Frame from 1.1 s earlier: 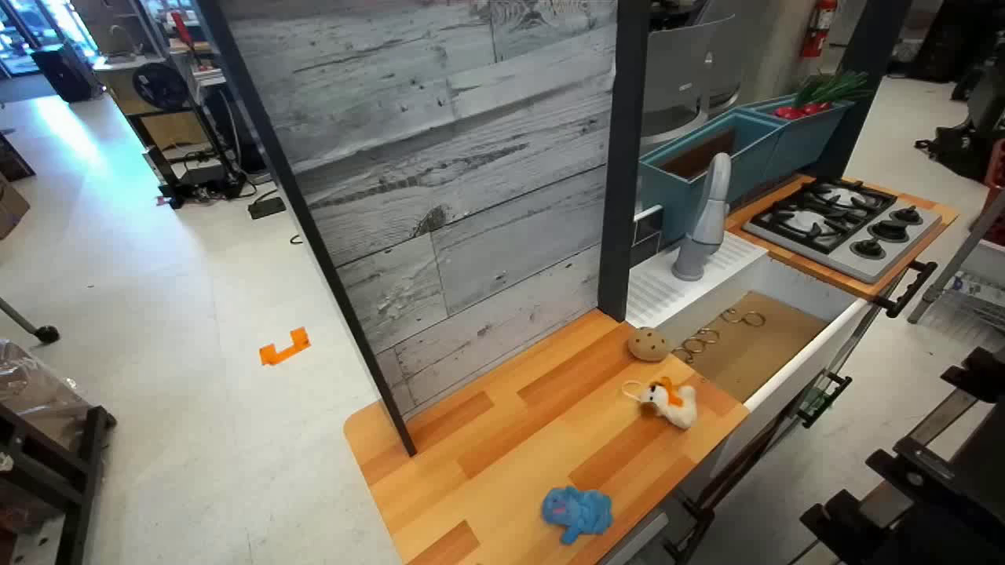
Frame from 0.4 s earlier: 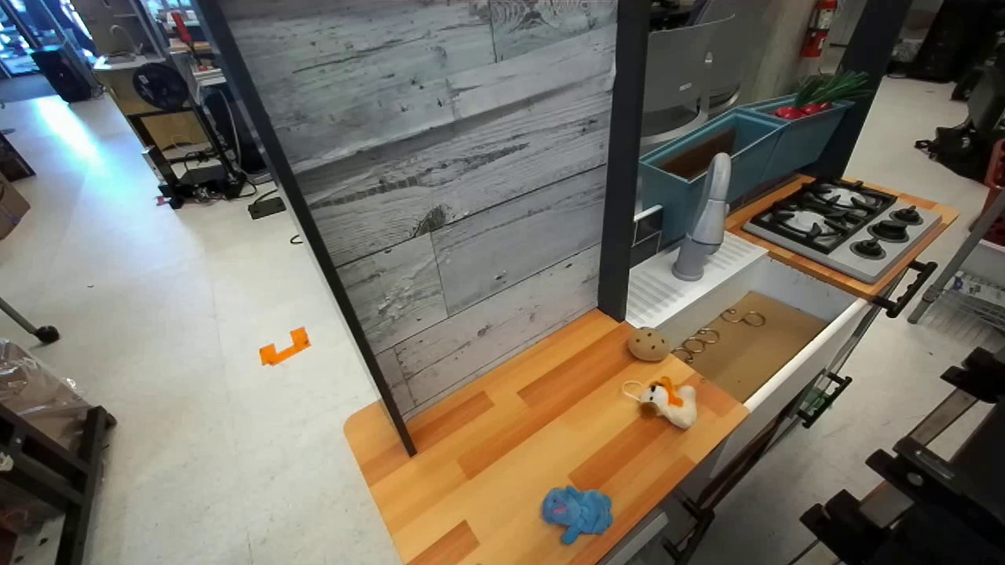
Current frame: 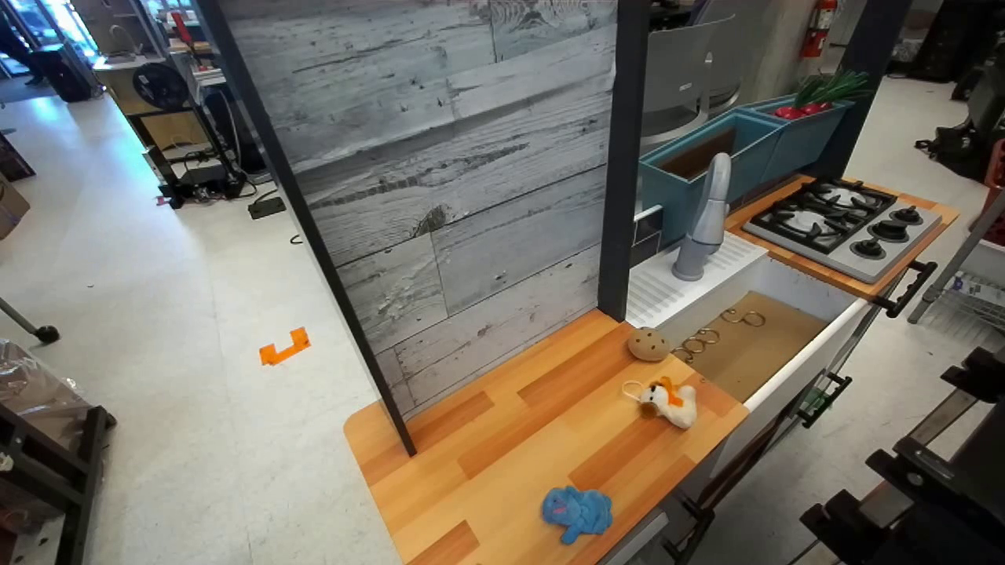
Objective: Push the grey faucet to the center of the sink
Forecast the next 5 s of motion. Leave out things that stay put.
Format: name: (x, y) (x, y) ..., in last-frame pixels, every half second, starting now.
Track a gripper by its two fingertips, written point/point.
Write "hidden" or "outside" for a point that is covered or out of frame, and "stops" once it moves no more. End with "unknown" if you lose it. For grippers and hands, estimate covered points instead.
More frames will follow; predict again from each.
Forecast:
gripper: outside outside outside outside/(993, 23) (936, 94)/(833, 128) (821, 172)/(738, 200) (756, 196)/(686, 224) (740, 204)/(674, 233) (743, 204)/(678, 234) (754, 193)/(687, 222) (758, 192)/(691, 221)

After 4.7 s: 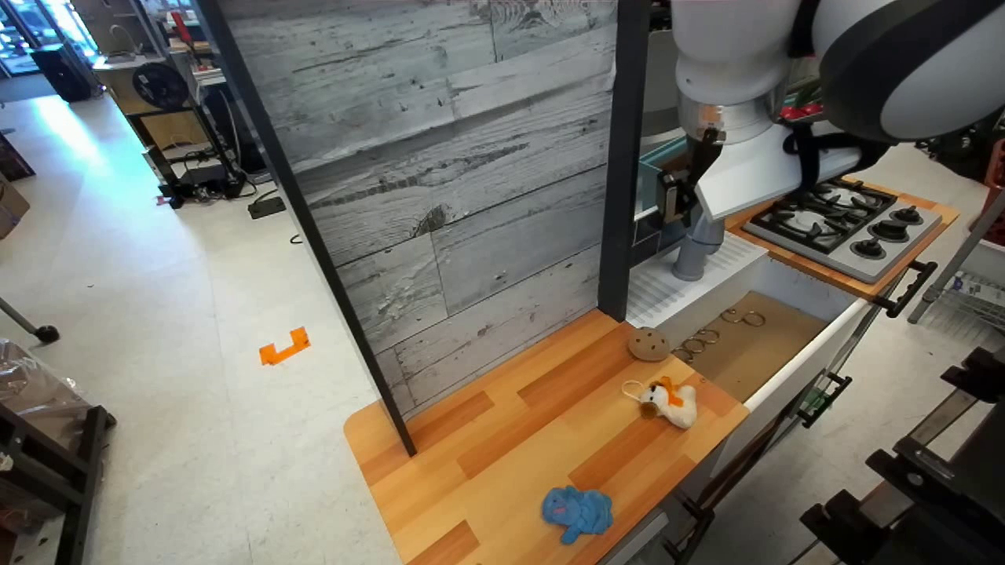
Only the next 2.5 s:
grey toy faucet: (705, 217) (707, 217) (713, 215) (721, 213) stops
gripper: (755, 193)/(688, 221) (761, 191)/(694, 220) (781, 206)/(712, 236) (813, 193)/(741, 224) (838, 178)/(761, 206) (846, 174)/(766, 199)

